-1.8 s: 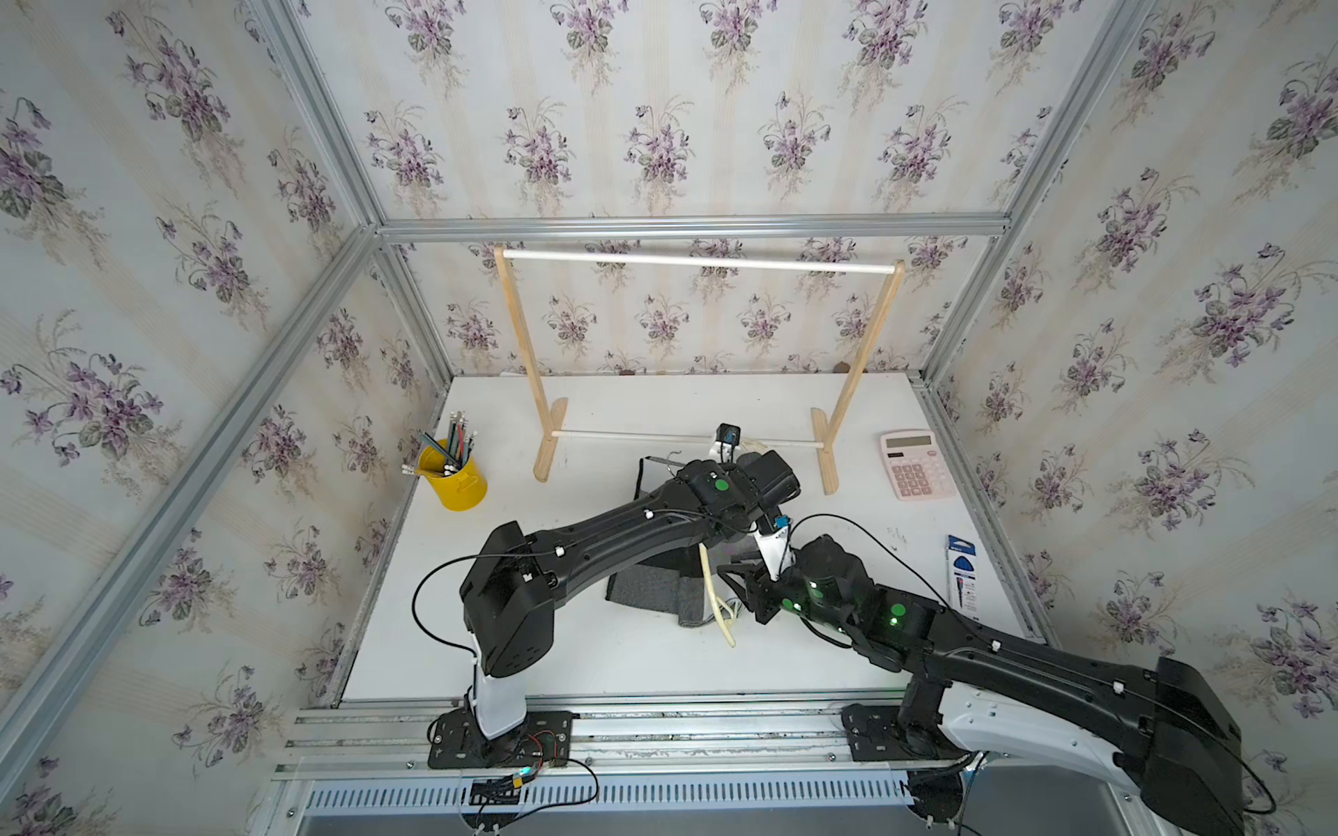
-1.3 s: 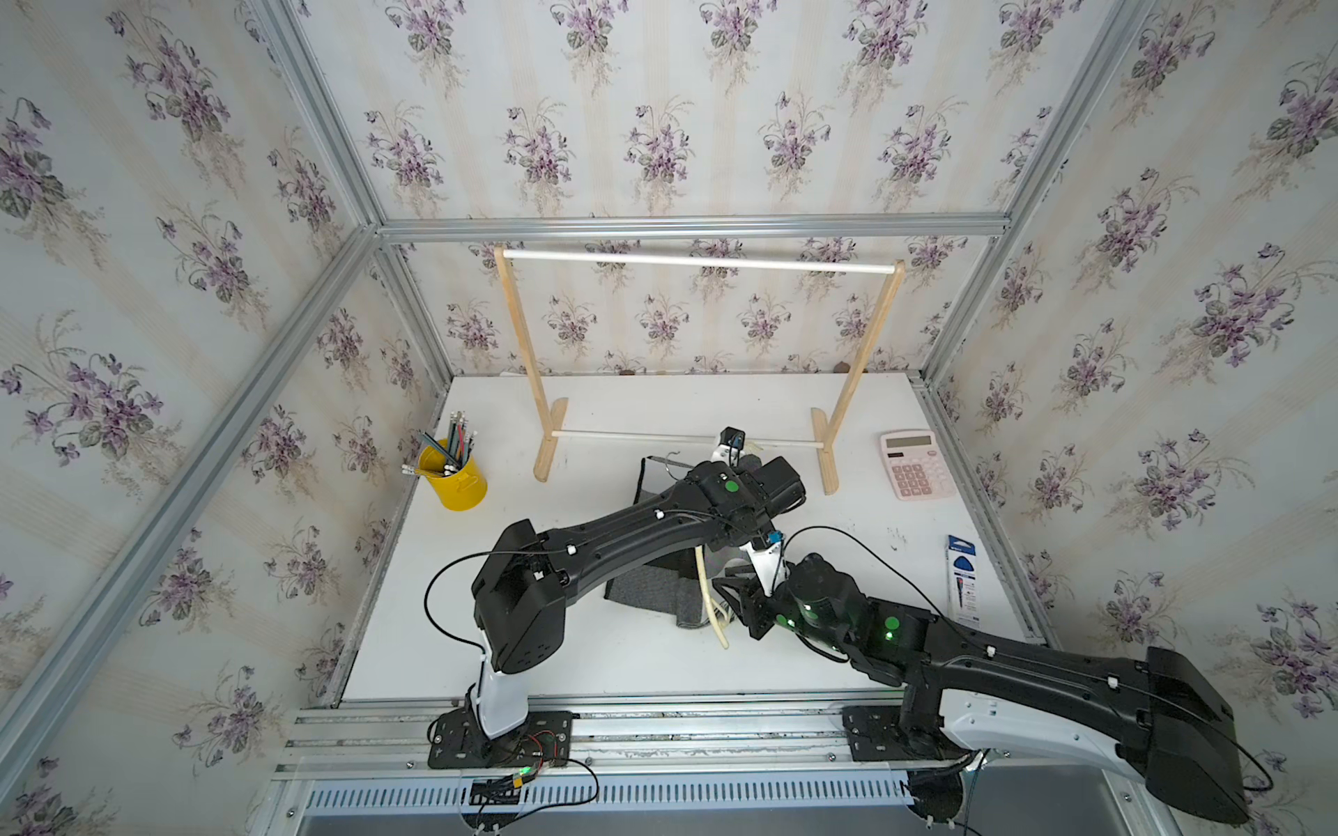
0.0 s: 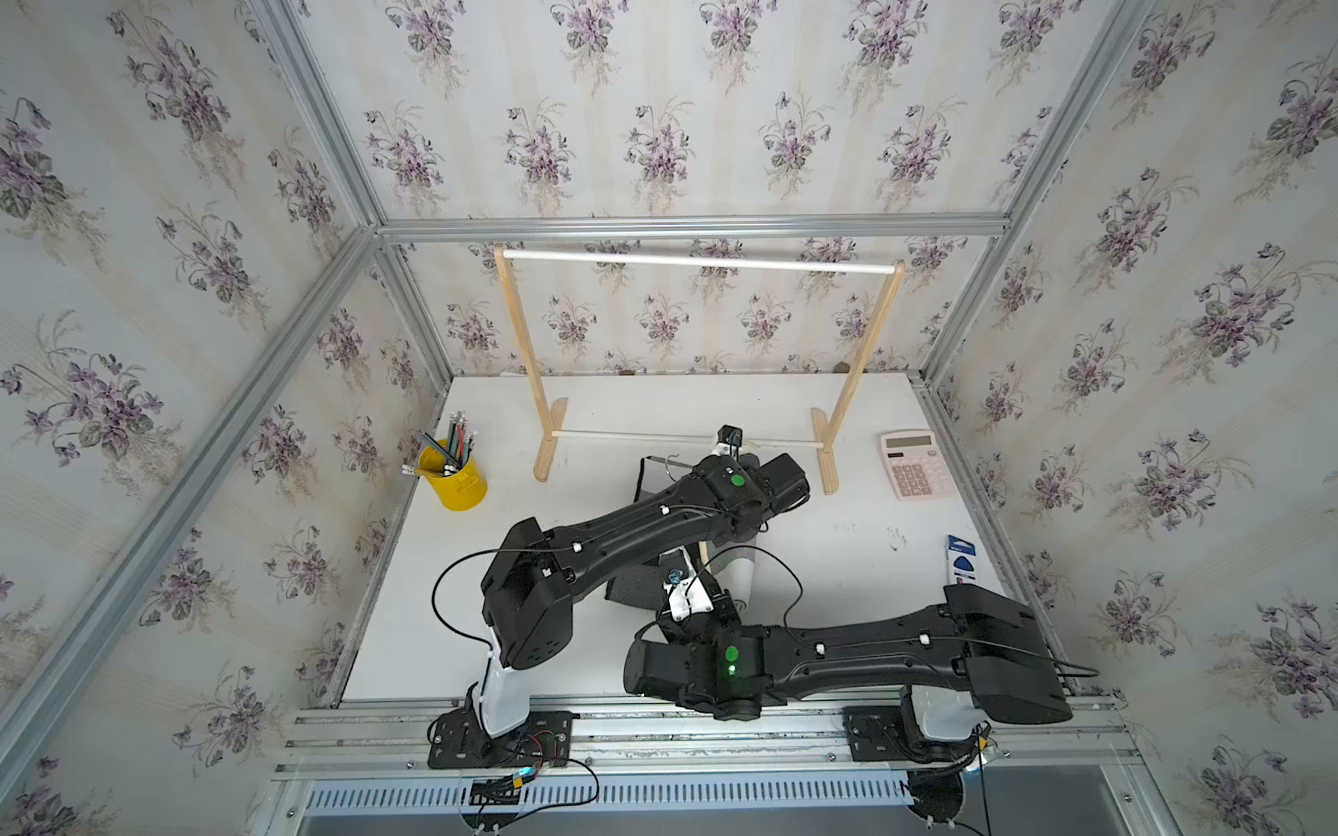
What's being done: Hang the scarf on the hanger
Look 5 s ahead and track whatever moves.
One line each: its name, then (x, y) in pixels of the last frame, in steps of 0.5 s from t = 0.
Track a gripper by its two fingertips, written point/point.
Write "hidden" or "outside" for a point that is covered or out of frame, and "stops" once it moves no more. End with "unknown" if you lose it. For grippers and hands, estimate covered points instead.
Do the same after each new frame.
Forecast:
robot's right gripper: (679, 570)/(700, 563) (681, 572)/(702, 565) (692, 565)/(710, 559) (697, 558)/(715, 554) (682, 571)/(702, 563) (664, 569)/(701, 554) (681, 567)/(714, 555) (686, 563)/(711, 553) (698, 555)/(703, 553) stops

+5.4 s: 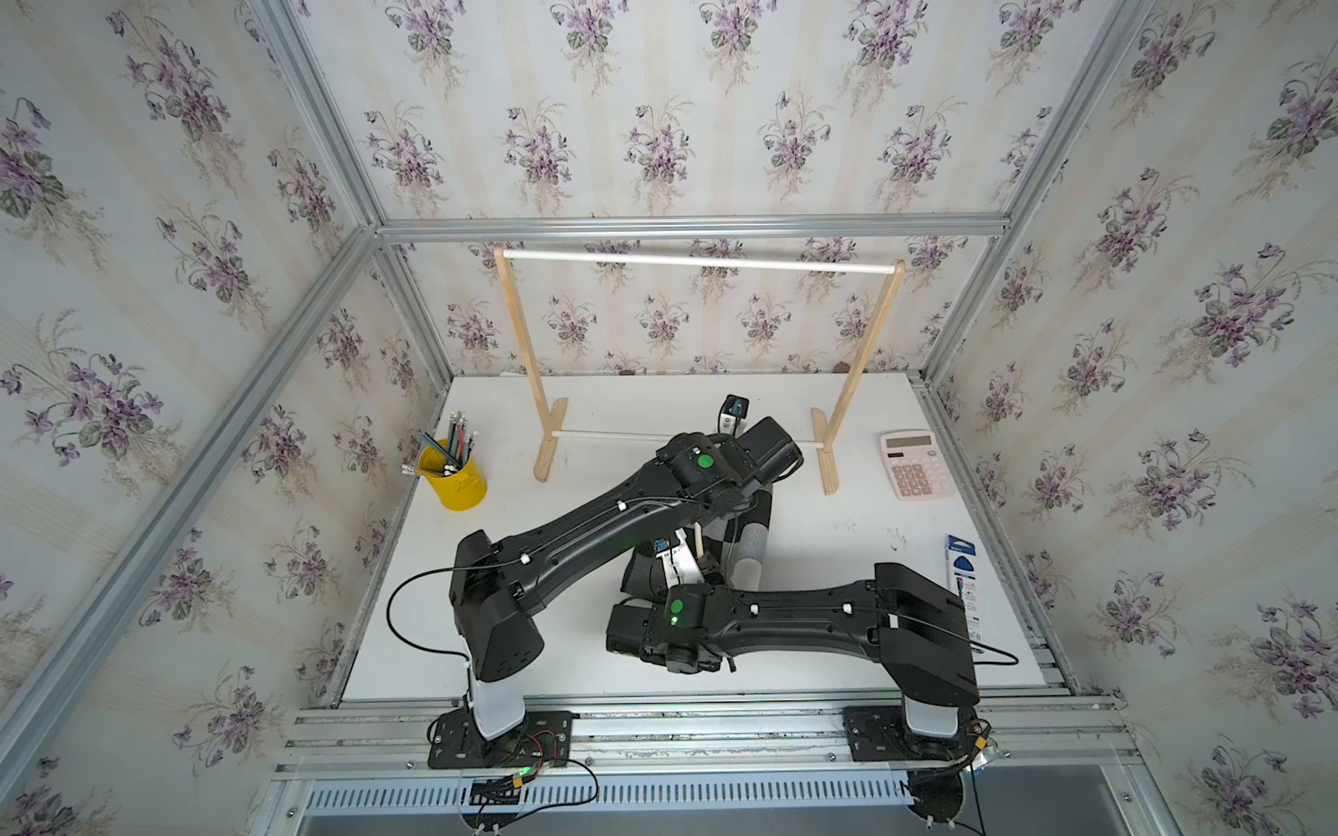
curved wooden hanger: (711, 522) (727, 520) (744, 525) (744, 488) (742, 473) (737, 469) (736, 468) (734, 464) (732, 464) (737, 470) (743, 472)
robot's left gripper: (699, 467)/(722, 473) (606, 425)/(632, 426) (607, 502)/(630, 502) (643, 525)/(662, 523) (672, 529)/(686, 525) (693, 531)/(710, 521) (695, 519)/(707, 510) (699, 515)/(712, 505) (704, 513)/(717, 503) (715, 507)/(720, 503) (715, 504)/(716, 504)
robot's right gripper: (704, 557)/(710, 555) (727, 556)/(734, 554) (735, 533)/(742, 531) (739, 498)/(745, 496) (734, 481)/(741, 480) (728, 482)/(734, 480) (725, 479)/(732, 477) (723, 477)/(729, 475) (722, 476)/(728, 474) (727, 483)/(733, 482) (734, 482)/(740, 481)

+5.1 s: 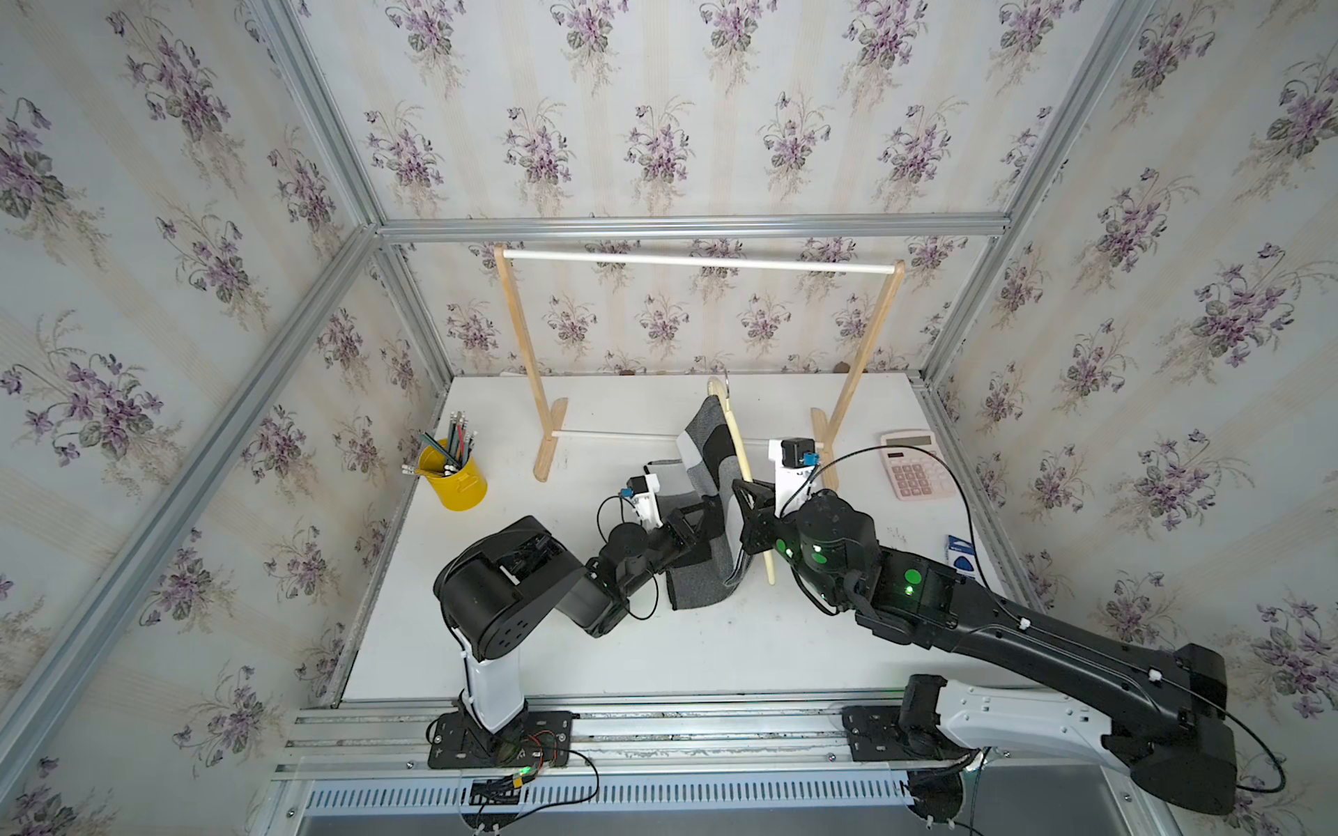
black and grey checkered scarf: (702, 510) (708, 498) (711, 497) (713, 495) (713, 494) (709, 497) (709, 501) (710, 502) (718, 489) (723, 479) (728, 474)
curved wooden hanger: (744, 472) (750, 459) (758, 456) (763, 454) (760, 458) (764, 468) (767, 478) (775, 472) (780, 451) (773, 430) (766, 415)
robot's left gripper: (711, 507)/(711, 507) (675, 510)/(676, 509) (659, 508)/(660, 508) (659, 502)/(660, 502) (657, 460)/(658, 460) (654, 441)/(655, 441) (662, 411)/(664, 411) (658, 419)/(659, 419) (635, 472)/(636, 472) (644, 506)/(645, 506) (669, 502)/(671, 502)
robot's right gripper: (735, 481)/(741, 480) (746, 471)/(753, 469) (759, 469)/(766, 467) (762, 468)/(769, 467) (761, 475)/(767, 474) (772, 485)/(778, 485) (769, 496)/(774, 497) (773, 493)/(778, 493) (788, 462)/(794, 462) (772, 430)/(779, 429) (764, 427)/(771, 426)

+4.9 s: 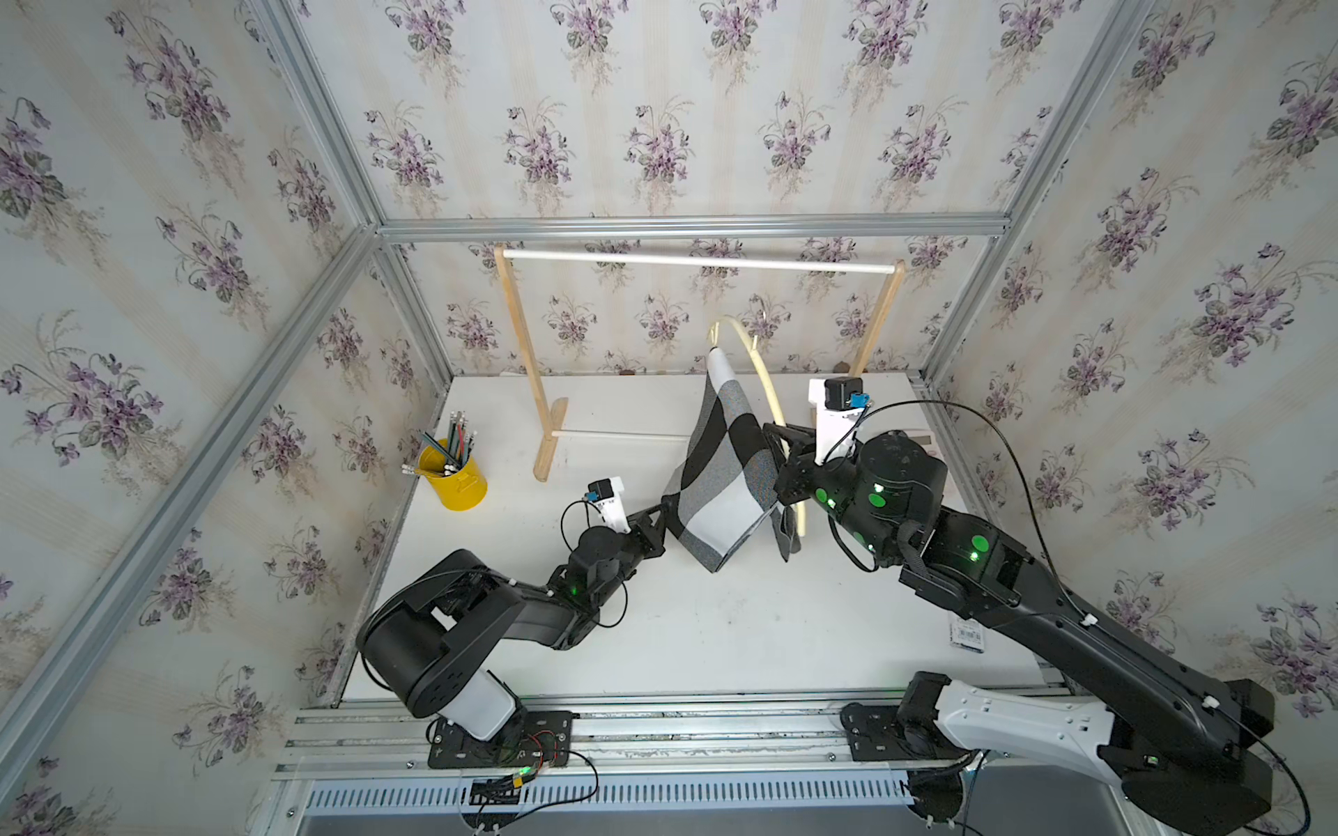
black and grey checkered scarf: (727, 470) (733, 498) (732, 487) (727, 462) (722, 426) (718, 409) stops
curved wooden hanger: (767, 412) (756, 438) (751, 430) (744, 412) (738, 362) (735, 342) stops
robot's left gripper: (666, 507)/(668, 506) (664, 470)/(676, 470) (661, 465)/(682, 466) (651, 465)/(675, 468) (627, 471)/(654, 473) (620, 474)/(647, 476) (616, 473)/(643, 474) (605, 474)/(632, 476) (556, 462)/(595, 465) (503, 476)/(543, 474) (479, 477)/(523, 471)
robot's right gripper: (765, 426)/(772, 425) (752, 452)/(758, 451) (748, 447)/(755, 445) (739, 424)/(746, 422) (725, 361)/(732, 361) (727, 347)/(734, 347) (721, 357)/(727, 357) (706, 411)/(753, 408) (782, 476)/(837, 475) (867, 496)/(925, 510) (865, 482)/(920, 493)

